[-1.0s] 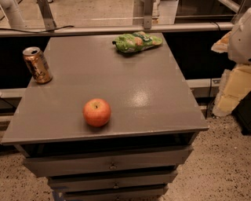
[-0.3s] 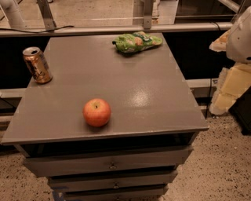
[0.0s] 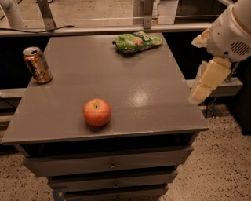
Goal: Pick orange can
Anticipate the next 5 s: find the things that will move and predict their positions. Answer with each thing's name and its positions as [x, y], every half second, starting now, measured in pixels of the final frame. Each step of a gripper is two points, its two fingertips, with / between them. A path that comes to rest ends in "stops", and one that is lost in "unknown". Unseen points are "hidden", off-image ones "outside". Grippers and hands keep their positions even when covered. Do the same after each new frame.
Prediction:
robot gripper: [192, 101]/[193, 43] [153, 82]/[160, 33] [115, 71]/[130, 26] [90, 70]/[114, 27] [80, 70]/[107, 28] [74, 72]/[101, 31] [61, 75]/[87, 37] [46, 75]/[72, 42] [30, 76]/[56, 46] [16, 76]/[40, 51] [13, 74]/[26, 59]

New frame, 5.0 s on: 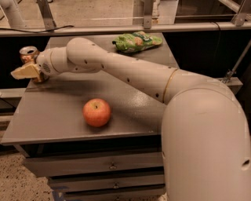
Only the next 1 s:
orange can: [34, 65] [46, 56] [67, 35]
robot gripper: [13, 74]/[26, 59] [27, 63]/[38, 50] [50, 39]/[58, 29]

